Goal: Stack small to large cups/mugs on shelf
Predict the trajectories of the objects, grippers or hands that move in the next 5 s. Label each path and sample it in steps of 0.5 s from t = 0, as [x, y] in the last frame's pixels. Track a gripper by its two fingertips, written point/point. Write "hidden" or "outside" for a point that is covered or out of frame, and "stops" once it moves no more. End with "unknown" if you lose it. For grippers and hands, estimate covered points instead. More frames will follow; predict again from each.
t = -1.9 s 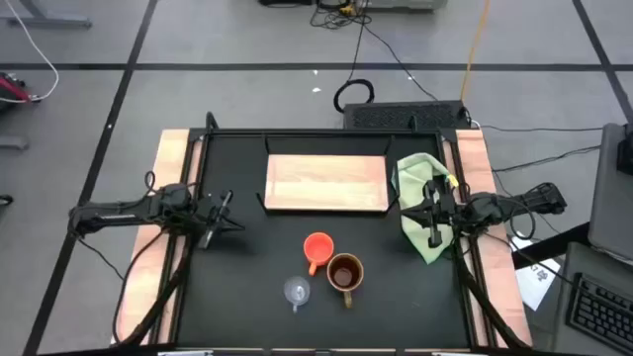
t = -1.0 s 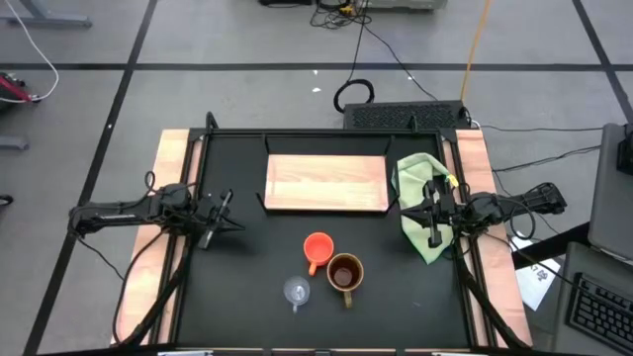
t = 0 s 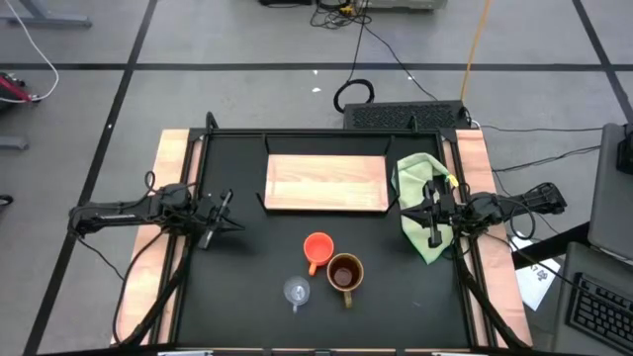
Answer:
left gripper: [245, 228]/[245, 227] [245, 228]/[245, 227] [245, 228]/[245, 227] [245, 228]/[245, 227] [245, 228]/[245, 227] [245, 228]/[245, 227] [246, 227]/[246, 225] [244, 225]/[244, 223] [250, 229]/[250, 227] [272, 239]/[272, 237] [277, 255]/[281, 249]

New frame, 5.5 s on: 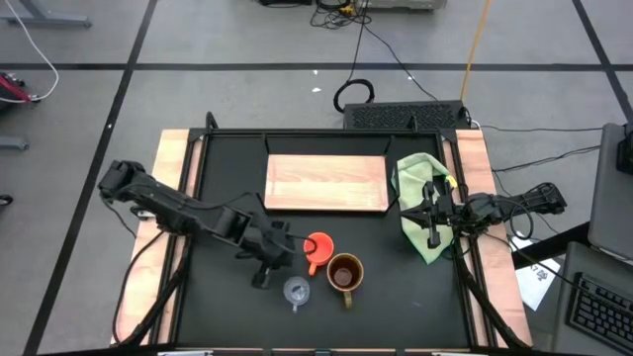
left gripper: [282, 271]/[291, 260] [283, 275]/[292, 265] [285, 279]/[293, 270] [286, 283]/[294, 275] [286, 284]/[294, 276] [288, 285]/[295, 277] [288, 286]/[294, 279] [289, 285]/[293, 280] [289, 283]/[291, 280] [287, 282]/[289, 279] [284, 274]/[286, 271]

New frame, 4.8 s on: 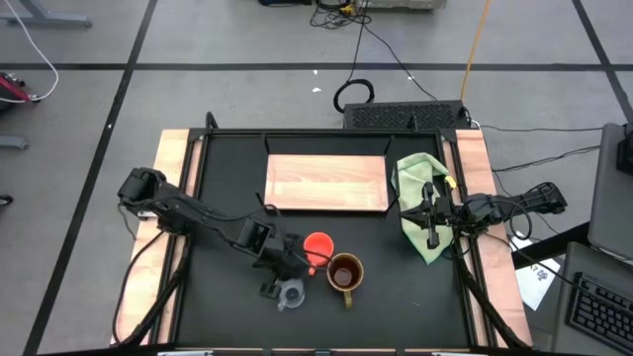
small clear plastic cup: [291, 293] [285, 277] [279, 260] [282, 250] [288, 241] [289, 201] [289, 189] [289, 179] [292, 180] [293, 182] [291, 187]
left gripper: [286, 282]/[288, 279] [282, 263]/[284, 260] [279, 244]/[280, 241] [281, 234]/[281, 231] [284, 226]/[284, 223] [284, 185]/[284, 182] [287, 174]/[287, 172] [289, 166]/[289, 163] [291, 167]/[291, 164] [291, 170]/[290, 167] [289, 175]/[288, 172]

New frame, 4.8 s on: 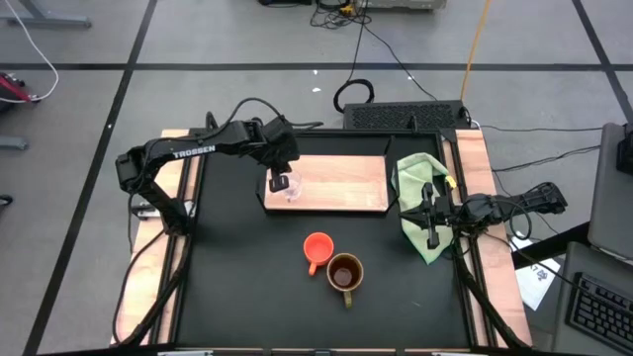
left gripper: [289, 174]/[288, 171] [289, 176]/[288, 173] [289, 177]/[288, 174] [290, 178]/[288, 173] [290, 179]/[287, 171] [282, 170]/[280, 160] [271, 182]/[269, 178] [267, 206]/[267, 204] [265, 222]/[265, 220] [263, 227]/[263, 225] [263, 227]/[263, 225]

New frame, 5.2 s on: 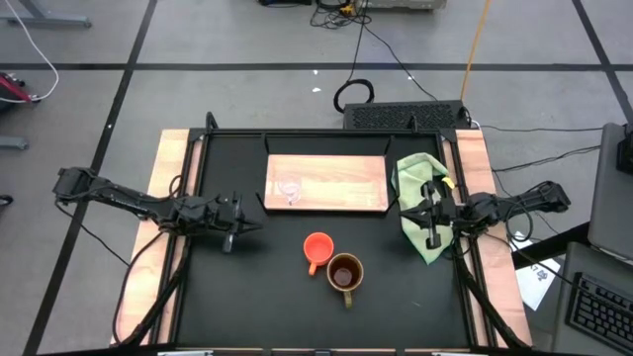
right gripper: [400, 212]/[400, 214] [390, 205]/[392, 221] [367, 203]/[371, 222] [337, 206]/[341, 222] [315, 211]/[318, 226] [312, 217]/[316, 232] [312, 228]/[317, 241] stops

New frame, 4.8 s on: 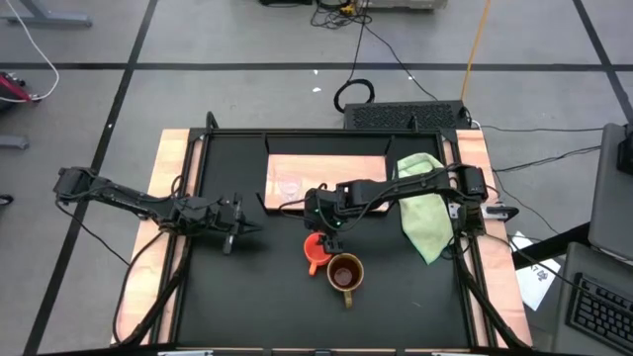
orange mug: [318, 250] [318, 250] [318, 253] [313, 247] [311, 242] [323, 235] [334, 232] [337, 216] [337, 191] [338, 178] [334, 176]
right gripper: [313, 231]/[316, 244] [313, 233]/[316, 244] [314, 237]/[315, 241] [308, 230]/[309, 233] [305, 224]/[306, 227] [320, 215]/[321, 218] [334, 212]/[335, 215] [339, 196]/[340, 199] [339, 171]/[341, 174] [336, 160]/[338, 163] [330, 161]/[332, 164]

